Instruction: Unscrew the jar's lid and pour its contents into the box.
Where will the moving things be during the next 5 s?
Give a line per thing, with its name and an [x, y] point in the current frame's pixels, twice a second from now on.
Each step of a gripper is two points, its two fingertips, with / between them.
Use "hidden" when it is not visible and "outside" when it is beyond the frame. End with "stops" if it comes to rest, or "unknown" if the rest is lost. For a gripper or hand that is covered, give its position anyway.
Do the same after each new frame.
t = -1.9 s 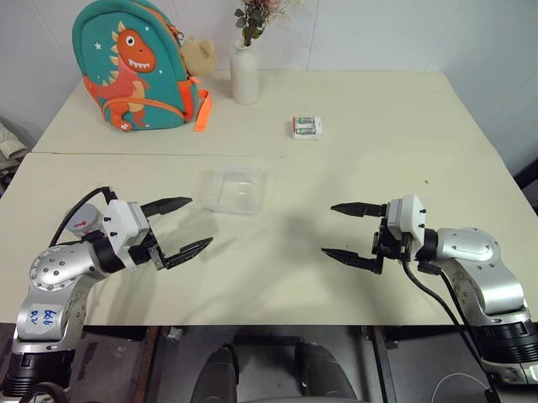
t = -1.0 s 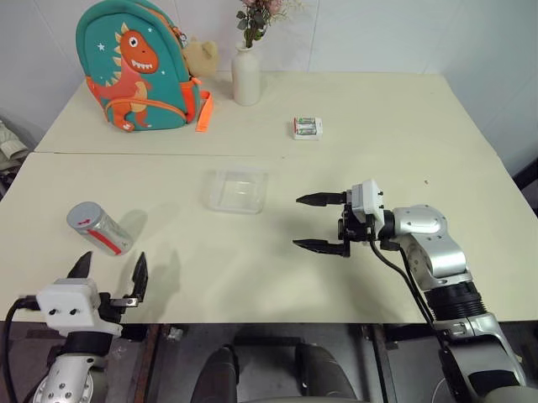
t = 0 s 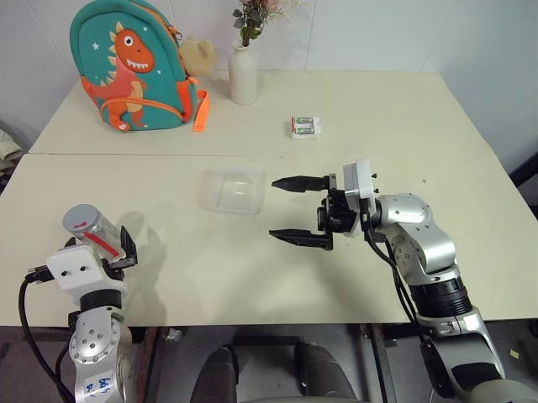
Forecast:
silver jar with red stripe: [97, 231] [89, 232] [123, 186] [176, 194] [230, 203] [248, 213] [254, 220] [246, 211] [243, 208] [240, 207] [238, 207]
gray lid with red arrow: [82, 218] [73, 219] [111, 170] [168, 177] [225, 185] [244, 193] [252, 200] [243, 191] [240, 187] [237, 186] [234, 186]
left gripper: [74, 236]/[123, 225] [74, 227]/[105, 217] [107, 179]/[141, 175] [166, 185]/[192, 193] [224, 190]/[242, 210] [251, 199]/[265, 222] [262, 205]/[275, 229] [252, 195]/[266, 218] [249, 191]/[264, 213] [246, 190]/[261, 212] [245, 192]/[260, 214]
right gripper: [271, 184]/[269, 232] [271, 184]/[268, 231] [274, 181]/[267, 225] [253, 174]/[244, 214] [233, 167]/[220, 203] [229, 176]/[227, 210] [232, 185]/[241, 220] [235, 164]/[242, 209] [222, 157]/[217, 201] [248, 144]/[241, 185] [282, 139]/[281, 179]

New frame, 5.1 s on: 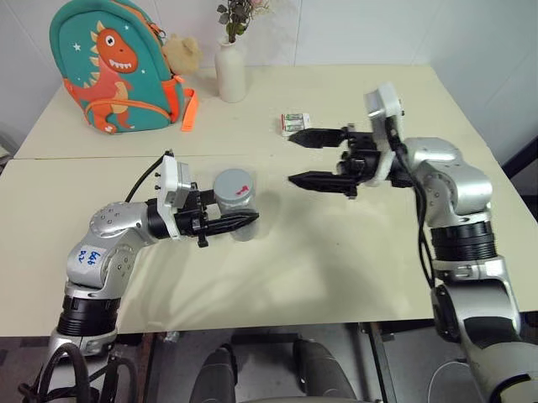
silver jar with red stripe: [238, 207] [247, 212] [253, 211] [251, 212] [249, 213] stops
gray lid with red arrow: [233, 186] [244, 190] [250, 189] [249, 191] [247, 193] stops
left gripper: [245, 192]/[260, 215] [255, 196]/[268, 220] [262, 197]/[274, 221] [260, 198]/[272, 222] [257, 199]/[270, 223] stops
right gripper: [288, 139]/[288, 178] [231, 151]/[232, 196] [222, 165]/[224, 210] [237, 158]/[237, 202] [254, 152]/[255, 194] [248, 151]/[247, 194] [244, 160]/[242, 203] [249, 167]/[249, 210] [261, 174]/[265, 215] [253, 174]/[258, 213] [241, 174]/[244, 208]

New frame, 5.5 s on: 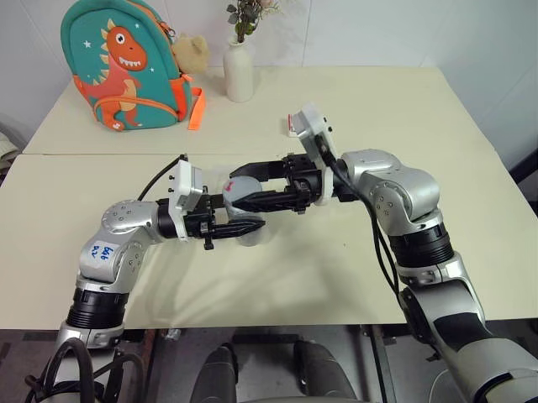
silver jar with red stripe: [245, 214] [241, 216] [234, 215] [230, 213] [206, 203] [180, 164] [200, 123] [214, 107] [216, 112] [129, 113] [119, 142]
gray lid with red arrow: [242, 191] [309, 144] [348, 191] [337, 212] stops
small brown pellet: hidden hidden hidden hidden hidden hidden hidden [227, 156] [228, 181] stops
small brown pellet: hidden hidden hidden hidden hidden hidden hidden [230, 167] [224, 204] stops
left gripper: [253, 198]/[266, 222] [250, 202]/[261, 226] [244, 201]/[254, 223] [240, 198]/[251, 222] [214, 189]/[228, 211] [176, 152]/[199, 170] [195, 105]/[211, 118] [214, 102]/[237, 109] [215, 105]/[239, 112] [119, 107]/[146, 117] [102, 147]/[135, 149]
right gripper: [230, 175]/[231, 203] [304, 128]/[297, 149] [351, 179]/[335, 191] [340, 197]/[320, 218] [330, 137]/[324, 183] [317, 150]/[314, 193] [317, 157]/[308, 195] [308, 159]/[297, 191] [306, 158]/[293, 189] [304, 165]/[296, 200] [303, 165]/[295, 200]

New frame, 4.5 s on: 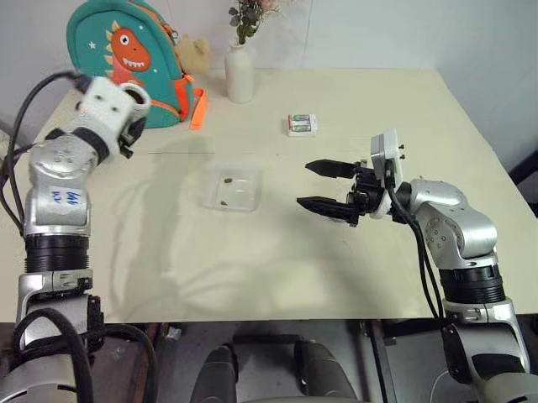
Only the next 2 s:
silver jar with red stripe: [129, 113] [119, 142] [123, 166] [123, 181] [119, 186]
left gripper: [119, 107]/[146, 117] [102, 147]/[135, 149] [102, 183]/[137, 185] [106, 206]/[142, 218] [154, 176]/[177, 217]
right gripper: [304, 165]/[296, 200] [303, 165]/[295, 200] [301, 168]/[293, 203] [307, 175]/[301, 213] [324, 184]/[319, 227]

